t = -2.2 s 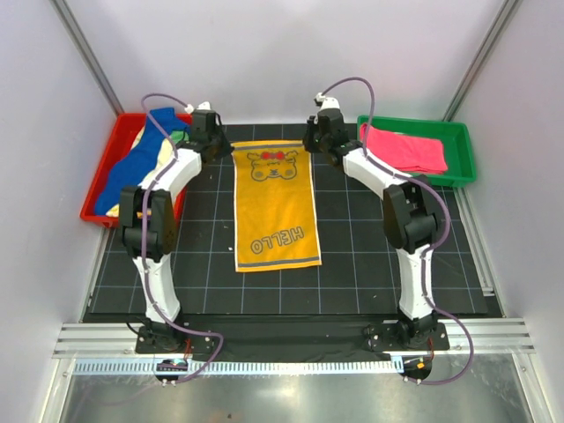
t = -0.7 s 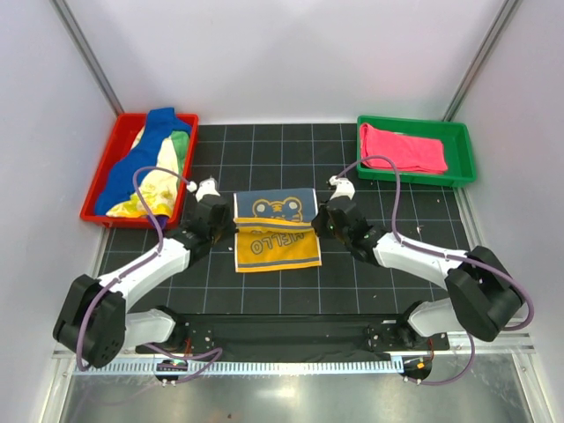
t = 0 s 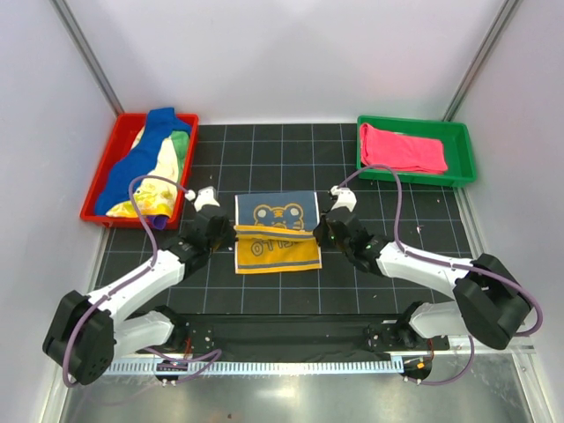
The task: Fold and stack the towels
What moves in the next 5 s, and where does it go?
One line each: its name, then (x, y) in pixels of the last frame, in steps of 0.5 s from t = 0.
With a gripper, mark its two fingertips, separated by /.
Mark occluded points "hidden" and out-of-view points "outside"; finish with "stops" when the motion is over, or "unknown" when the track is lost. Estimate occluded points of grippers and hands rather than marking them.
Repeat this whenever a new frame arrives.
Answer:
robot's left gripper: (234, 231)/(234, 231) (231, 234)/(231, 234) (230, 242)/(230, 242) (230, 250)/(232, 250) (245, 234)/(249, 233) (247, 229)/(254, 227) (237, 202)/(245, 200) (233, 204)/(242, 202) (234, 204)/(242, 203) (239, 200)/(243, 199) (242, 190)/(242, 190)
robot's right gripper: (315, 231)/(317, 231) (315, 233)/(317, 233) (316, 239)/(318, 239) (318, 250)/(321, 250) (316, 243)/(327, 243) (317, 228)/(328, 229) (310, 194)/(321, 195) (313, 199)/(324, 199) (313, 196)/(324, 197) (317, 196)/(320, 196) (317, 188)/(319, 189)

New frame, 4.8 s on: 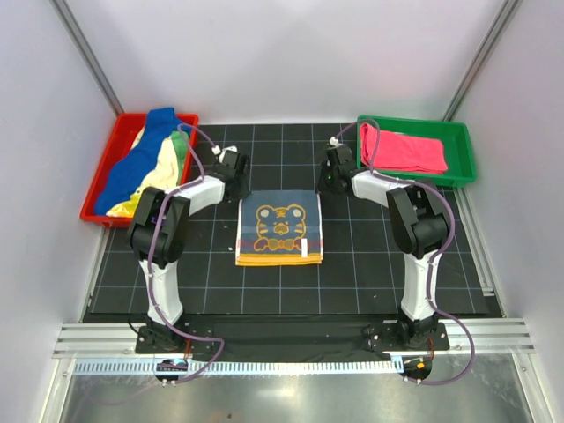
yellow and grey-blue tiger towel: (279, 228) (278, 223) (277, 220) (277, 220) (277, 220) (277, 220) (277, 219) (276, 215) (274, 208) (274, 213) (273, 221)
robot's left gripper: (242, 195)/(242, 195) (242, 183)/(242, 183) (243, 186)/(243, 186) (243, 187)/(243, 187) (240, 188)/(240, 188) (240, 187)/(240, 187) (241, 187)/(241, 187) (242, 182)/(242, 182) (238, 174)/(238, 174) (237, 183)/(237, 183) (232, 205)/(232, 205)
robot's right gripper: (317, 191)/(319, 191) (314, 183)/(320, 185) (314, 185)/(321, 186) (310, 184)/(321, 186) (312, 185)/(322, 187) (311, 188)/(319, 189) (312, 187)/(317, 188) (313, 181)/(314, 181) (315, 176)/(316, 176) (314, 184)/(315, 184) (316, 210)/(317, 210)

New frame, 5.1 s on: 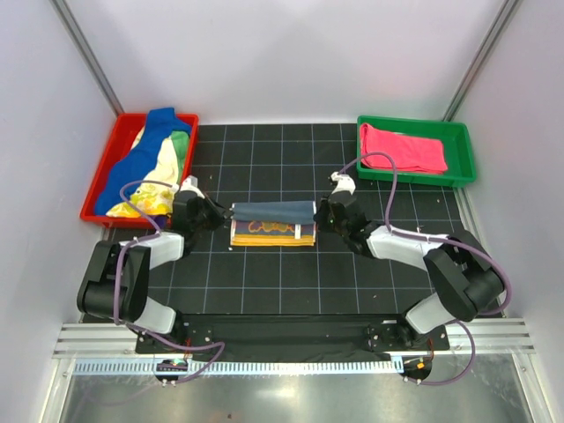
robot's left gripper: (231, 211)/(231, 211) (230, 220)/(230, 220) (231, 224)/(231, 224) (232, 226)/(232, 226) (233, 238)/(234, 237) (226, 227)/(230, 225) (244, 241)/(246, 240) (241, 236)/(245, 234) (272, 221)/(276, 219) (283, 230)/(286, 229) (283, 229)/(286, 228)
robot's right gripper: (316, 216)/(317, 216) (316, 223)/(317, 223) (317, 225)/(318, 225) (319, 223)/(320, 223) (317, 232)/(321, 232) (316, 225)/(325, 225) (305, 240)/(314, 240) (311, 232)/(322, 232) (310, 218)/(330, 219) (301, 224)/(319, 224) (305, 228)/(312, 228)

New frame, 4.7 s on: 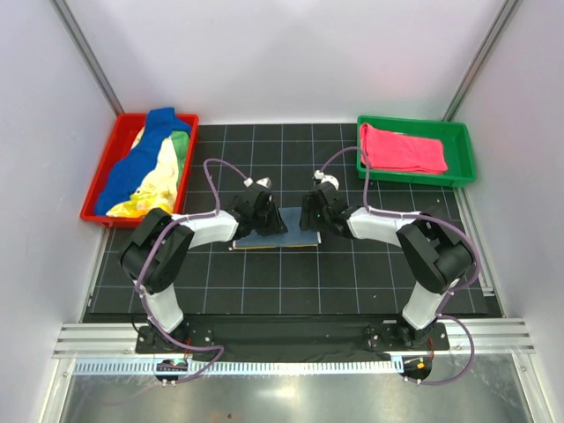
yellow and grey-blue tiger towel: (275, 228) (275, 228) (282, 219) (302, 193) (326, 162) (347, 142) (360, 137) (371, 133) (381, 130) (388, 134) (393, 139)
robot's left gripper: (283, 230)/(286, 229) (282, 221)/(285, 220) (263, 198)/(268, 197) (240, 213)/(246, 213) (226, 209)/(233, 209) (218, 216)/(224, 217) stops
robot's right gripper: (301, 225)/(317, 225) (308, 228)/(312, 228) (313, 215)/(317, 214) (332, 173)/(336, 172) (356, 134)/(360, 133) (372, 122)/(376, 121) (385, 116)/(389, 115) (400, 115)/(403, 115) (411, 113)/(415, 113) (421, 120)/(425, 120) (420, 137)/(424, 137)

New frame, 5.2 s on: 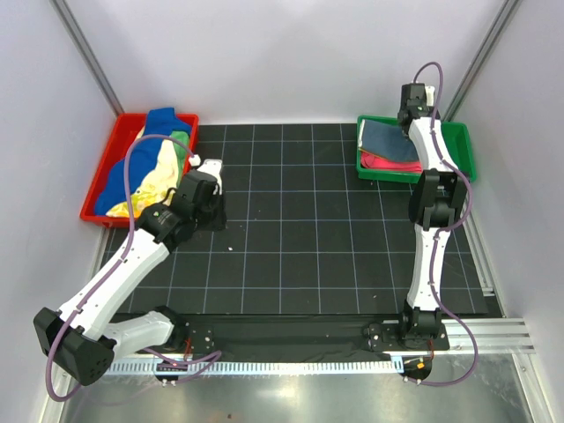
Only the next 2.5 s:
robot's right gripper: (420, 141)/(424, 141) (424, 150)/(428, 150) (429, 147)/(432, 147) (418, 146)/(442, 151) (399, 124)/(428, 135) (325, 183)/(353, 189)

